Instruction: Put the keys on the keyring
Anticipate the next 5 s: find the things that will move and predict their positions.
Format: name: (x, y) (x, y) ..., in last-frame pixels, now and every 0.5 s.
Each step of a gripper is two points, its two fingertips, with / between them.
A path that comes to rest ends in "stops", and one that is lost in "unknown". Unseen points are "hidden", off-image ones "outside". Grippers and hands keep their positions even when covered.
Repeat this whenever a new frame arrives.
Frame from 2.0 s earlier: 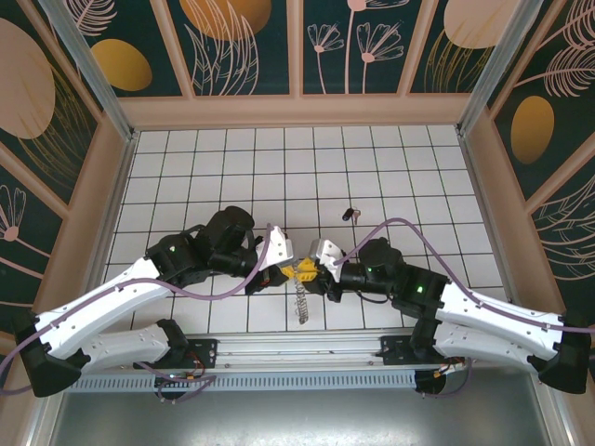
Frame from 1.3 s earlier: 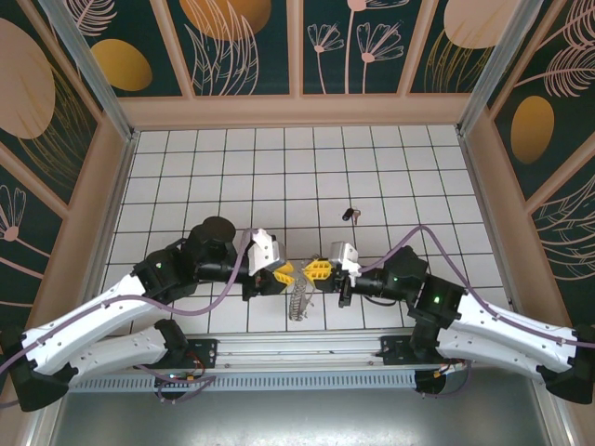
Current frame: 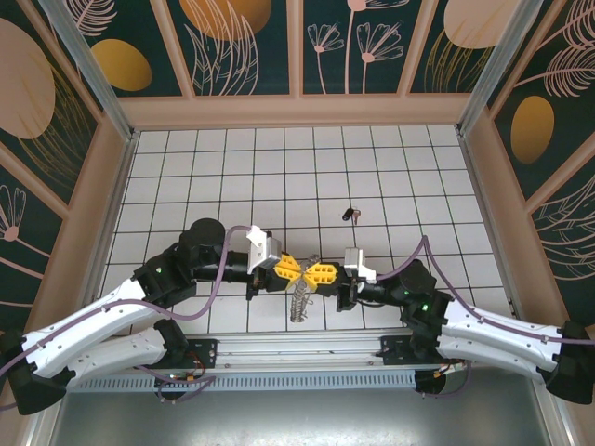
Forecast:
large metal keyring with small rings: (302, 288) (301, 283) (300, 282) (299, 280) (301, 281) (301, 280) (301, 280) (301, 281) (302, 285) (300, 284) (295, 276)
robot's left gripper: (301, 270)/(301, 275) (302, 273)/(302, 273) (297, 266)/(297, 266) (294, 267)/(294, 267) (296, 269)/(296, 269) (297, 270)/(297, 270) (301, 268)/(302, 274) (302, 268)/(302, 276) (302, 272)/(302, 272) (300, 267)/(300, 267) (293, 260)/(293, 260)
robot's right gripper: (305, 275)/(305, 275) (305, 273)/(305, 273) (305, 272)/(307, 266) (303, 273)/(305, 266) (301, 273)/(303, 268) (302, 269)/(302, 269) (304, 272)/(304, 272) (306, 272)/(306, 272) (306, 272)/(306, 272) (306, 272)/(313, 249) (333, 223)/(354, 210)

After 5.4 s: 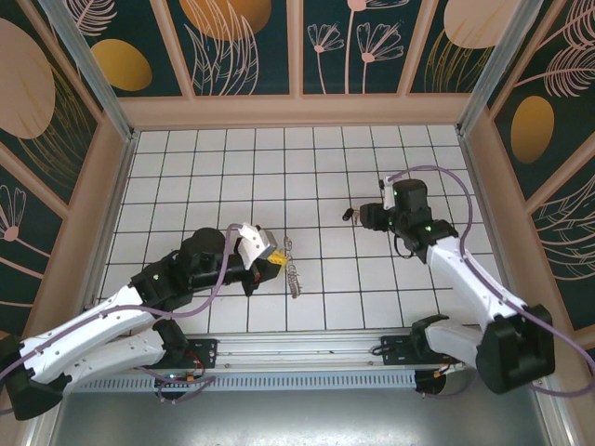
robot's right gripper: (364, 210)/(383, 209) (354, 207)/(368, 205) (349, 207)/(361, 204) (349, 209)/(358, 207) (346, 213)/(352, 211) (346, 215)/(349, 214) (348, 215)/(349, 215) stops

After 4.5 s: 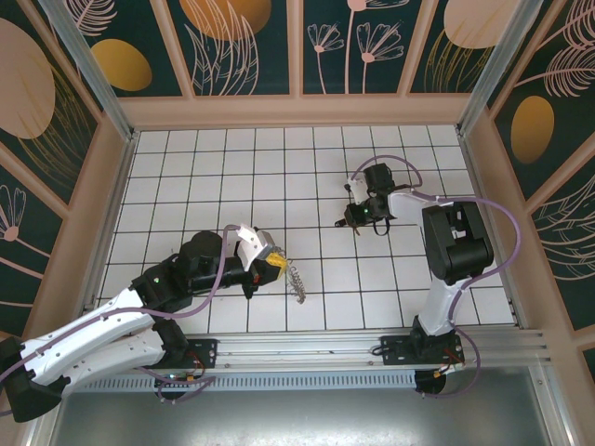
large metal keyring with small rings: (291, 275) (291, 275) (287, 276) (286, 281) (285, 286) (290, 283) (291, 290) stops
key with black tag: (349, 223) (350, 224) (319, 230) (304, 261) (298, 273) (296, 277) stops
robot's left gripper: (286, 263)/(286, 263) (286, 264)/(286, 264) (283, 260)/(283, 260) (283, 262)/(283, 262) (285, 274)/(285, 274) (286, 276)/(286, 276) stops
robot's right gripper: (348, 219)/(350, 218) (349, 219)/(349, 219) (320, 220)/(320, 220) (303, 255)/(303, 255) (298, 267)/(298, 267) (296, 273)/(296, 273) stops

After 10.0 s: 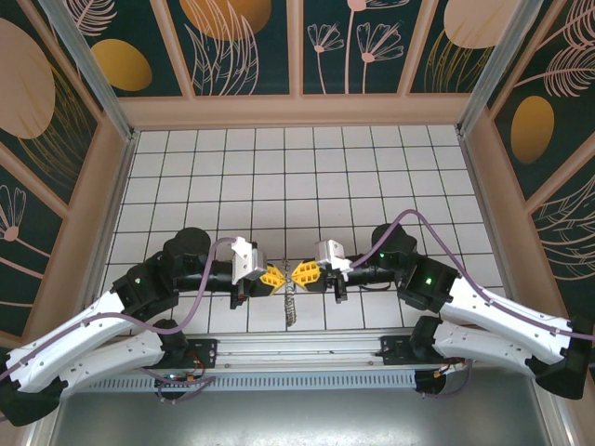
robot's left gripper: (285, 281)/(285, 281) (284, 282)/(284, 282) (284, 281)/(284, 281) (284, 283)/(284, 283) (283, 284)/(283, 284) (281, 274)/(281, 274) (282, 269)/(282, 269) (282, 265)/(282, 265) (282, 269)/(282, 269) stops
robot's right gripper: (293, 279)/(293, 279) (292, 280)/(292, 280) (290, 280)/(290, 280) (287, 282)/(287, 282) (285, 283)/(285, 283) (287, 279)/(287, 279) (289, 285)/(289, 277) (300, 282)/(302, 270) (302, 257)/(305, 250) (295, 267)/(296, 263) (294, 276)/(294, 272)

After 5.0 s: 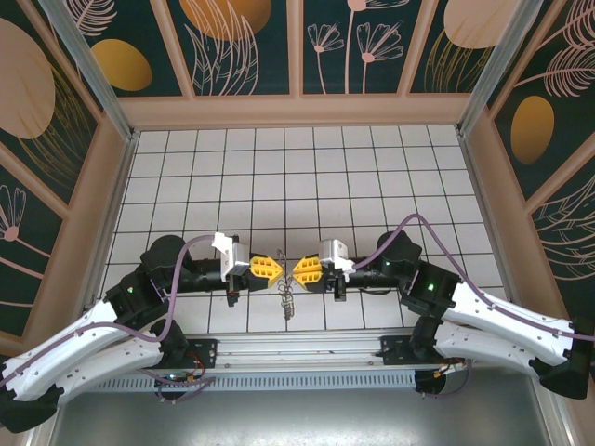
robot's left gripper: (282, 270)/(282, 270) (282, 270)/(282, 270) (283, 270)/(283, 270) (283, 270)/(283, 270) (287, 268)/(287, 268) (291, 266)/(292, 271) (288, 270)/(288, 270) (287, 273)/(287, 273) (288, 273)/(288, 273) (291, 260)/(292, 262) (289, 267)/(289, 267)
robot's right gripper: (294, 276)/(294, 272) (292, 276)/(292, 271) (289, 277)/(289, 270) (288, 276)/(288, 274) (291, 273)/(291, 273) (294, 267)/(294, 267) (293, 271)/(293, 271) (290, 275)/(290, 272) (290, 273)/(290, 273) (293, 261)/(293, 261) (293, 267)/(293, 267)

